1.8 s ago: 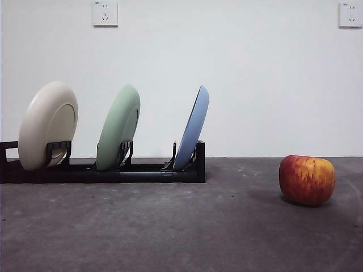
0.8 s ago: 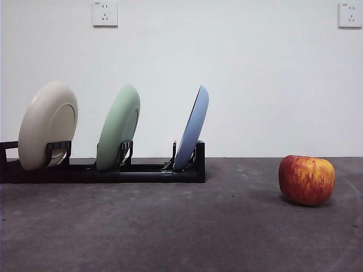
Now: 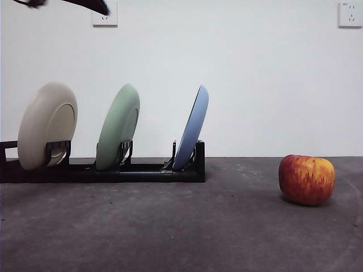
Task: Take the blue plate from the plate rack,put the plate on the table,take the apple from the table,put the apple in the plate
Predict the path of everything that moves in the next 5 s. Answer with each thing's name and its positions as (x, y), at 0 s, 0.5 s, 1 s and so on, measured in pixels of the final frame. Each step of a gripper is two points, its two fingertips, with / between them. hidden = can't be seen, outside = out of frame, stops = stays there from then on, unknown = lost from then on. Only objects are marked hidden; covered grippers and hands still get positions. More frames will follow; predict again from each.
blue plate: (191, 129) (191, 129) (191, 129) (191, 129) (192, 122) (200, 81) (230, 7) hidden (140, 22) (119, 116) (143, 169)
left gripper: (108, 15)/(122, 0) (154, 49)/(172, 35) (192, 81)/(212, 68) (197, 101)/(214, 92) (204, 89)/(209, 88) (205, 69)/(209, 69) outside outside outside (155, 101)/(158, 106) (166, 173)/(169, 178)

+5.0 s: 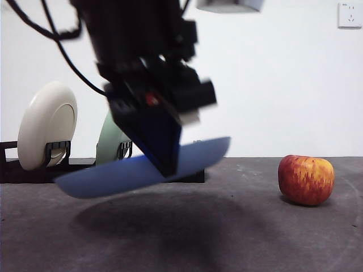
blue plate: (143, 168) (140, 204) (140, 213) stops
red and yellow apple: (306, 180) (306, 180) (306, 180) (306, 180) (306, 180) (306, 180) (306, 180) (298, 162) (243, 145) (173, 158) (168, 185)
left gripper: (166, 171)/(170, 176) (156, 223)/(159, 231) (180, 190)/(200, 209) outside outside outside outside outside outside outside outside
right gripper: outside outside outside outside outside (289, 150)/(355, 166) (270, 179)/(333, 184) (266, 169)/(325, 170) (213, 154)/(270, 154) (140, 169)/(200, 171) (135, 198)/(196, 195)

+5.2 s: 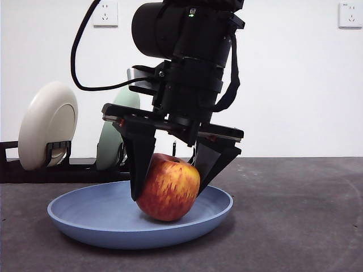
red and yellow apple: (167, 188) (158, 188) stops
right gripper: (134, 201)/(195, 198) (121, 123)/(192, 135) outside outside outside outside outside outside outside outside outside

